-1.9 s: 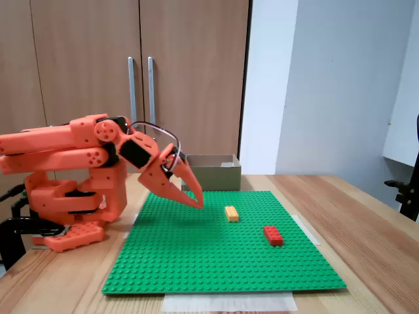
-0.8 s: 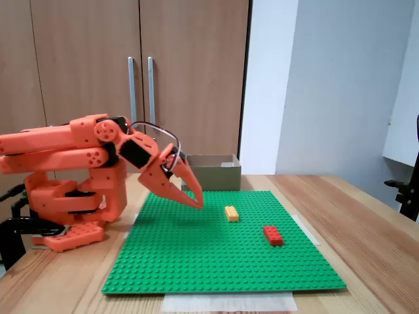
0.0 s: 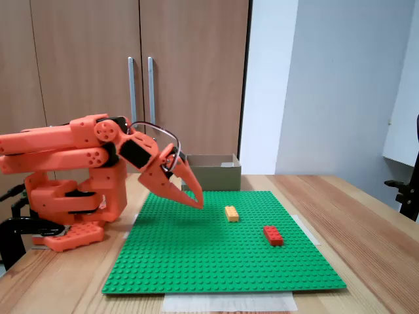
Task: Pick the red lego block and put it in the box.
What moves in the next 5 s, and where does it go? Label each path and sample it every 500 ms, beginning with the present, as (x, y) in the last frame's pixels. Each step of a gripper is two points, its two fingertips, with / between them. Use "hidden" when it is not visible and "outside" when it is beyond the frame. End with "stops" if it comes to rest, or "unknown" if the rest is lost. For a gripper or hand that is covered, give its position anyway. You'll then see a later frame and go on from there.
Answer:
gripper: (199, 215)/(199, 215) (199, 215)/(199, 215) (199, 215)/(199, 215) (199, 215)/(199, 215) (199, 215)/(199, 215) (199, 215)/(199, 215) (199, 215)/(199, 215) (199, 215)/(199, 215) (199, 215)/(199, 215) (199, 215)/(199, 215) (202, 204)/(202, 204)

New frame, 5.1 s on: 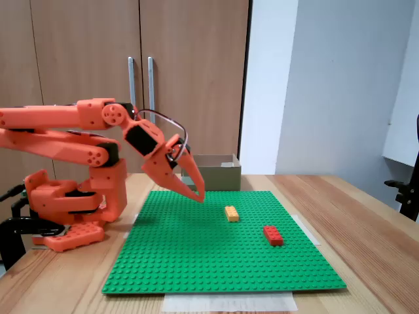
gripper: (204, 202)/(204, 202) (223, 179)/(223, 179) (244, 168)/(244, 168) (260, 182)/(260, 182) (271, 196)/(287, 191) (273, 206)/(301, 198) (255, 225)/(282, 222) (258, 231)/(286, 228) (259, 235)/(286, 233) (262, 238)/(286, 236) (262, 236)/(283, 235)

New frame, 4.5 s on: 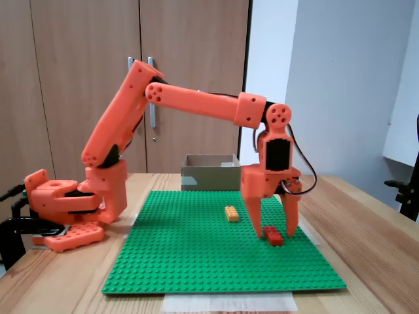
red lego block: (273, 235) (273, 235) (273, 235) (271, 235) (270, 239) (271, 212) (274, 164) (261, 127) (229, 111) (217, 121) (212, 137)
gripper: (262, 238)/(286, 236) (262, 236)/(283, 235) (262, 238)/(278, 237) (264, 238)/(276, 237) (263, 239)/(272, 239) (277, 226)/(287, 225) (286, 171)/(295, 168) (260, 126)/(266, 122) (225, 114)/(229, 110) (213, 123)/(216, 120) (210, 140)/(214, 137)

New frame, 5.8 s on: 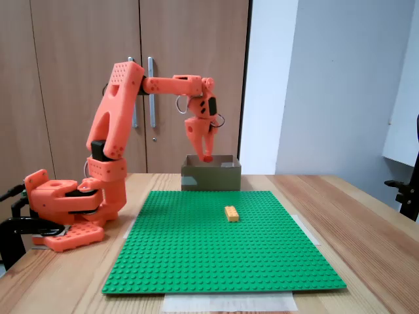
gripper: (203, 162)/(207, 160) (207, 170)/(211, 169) (209, 178)/(212, 176) (209, 183)/(212, 181) (207, 181)/(211, 179) (207, 181)/(212, 177) (212, 162)/(217, 158) (217, 150)/(220, 147) (229, 139)/(229, 139) (235, 140)/(235, 140) (228, 144)/(228, 144)

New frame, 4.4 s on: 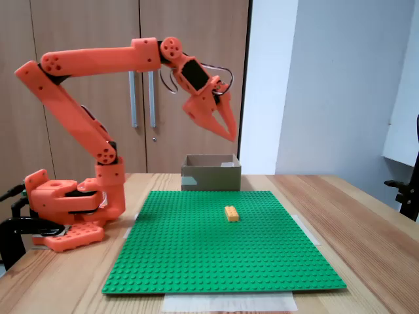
gripper: (235, 140)/(235, 140) (231, 141)/(231, 141) (212, 166)/(212, 166) (201, 193)/(201, 193) (198, 205)/(198, 204) (192, 214)/(192, 214) (190, 218)/(190, 218) stops

